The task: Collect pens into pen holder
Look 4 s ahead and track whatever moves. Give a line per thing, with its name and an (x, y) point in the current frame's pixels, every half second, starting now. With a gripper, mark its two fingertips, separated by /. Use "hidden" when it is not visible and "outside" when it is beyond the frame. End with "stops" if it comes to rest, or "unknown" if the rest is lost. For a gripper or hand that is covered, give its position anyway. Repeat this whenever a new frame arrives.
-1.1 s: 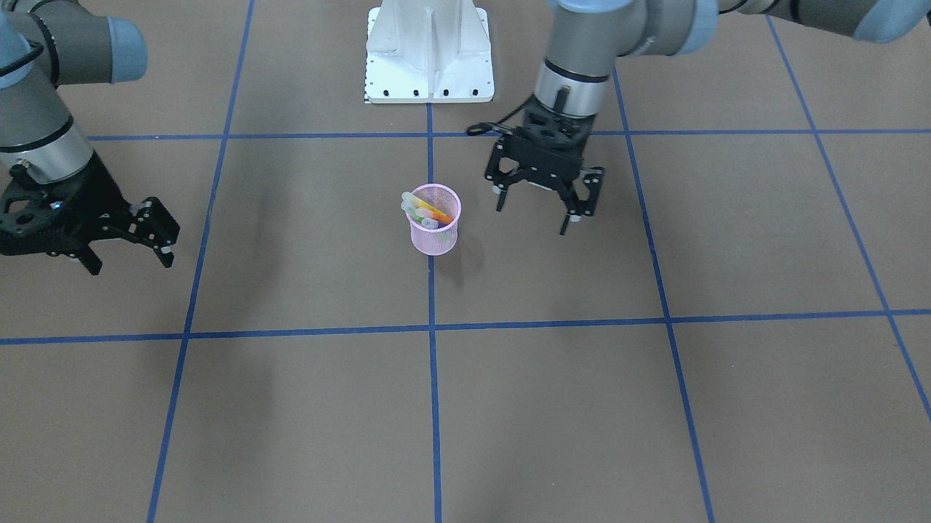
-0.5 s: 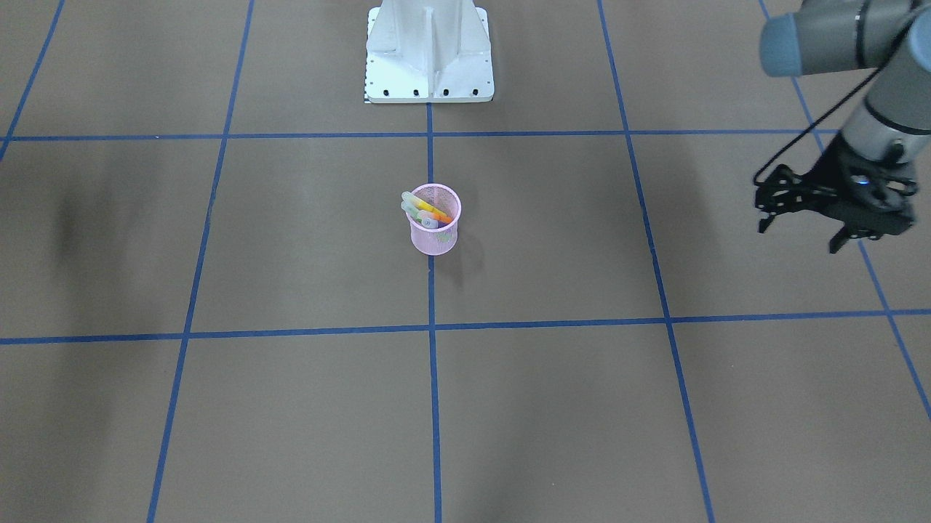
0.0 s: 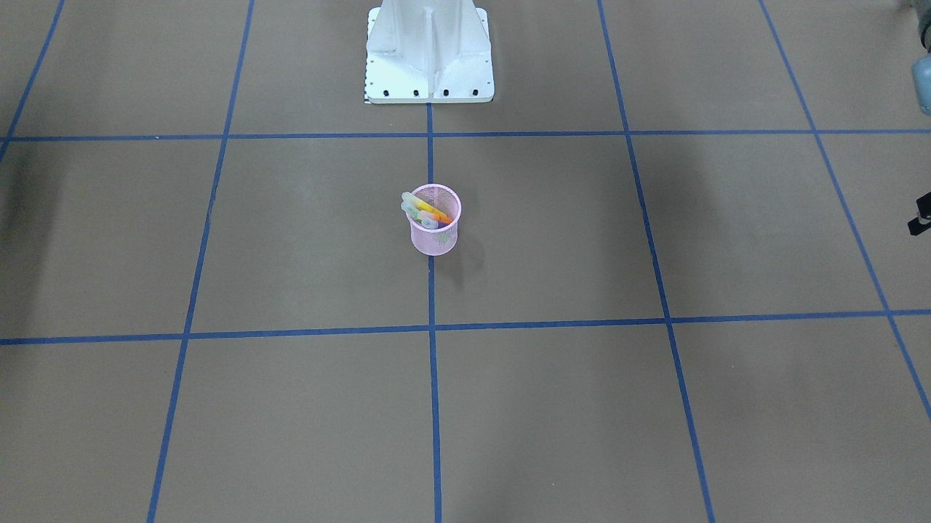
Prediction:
robot's left gripper: outside/(911, 231) outside outside outside stops

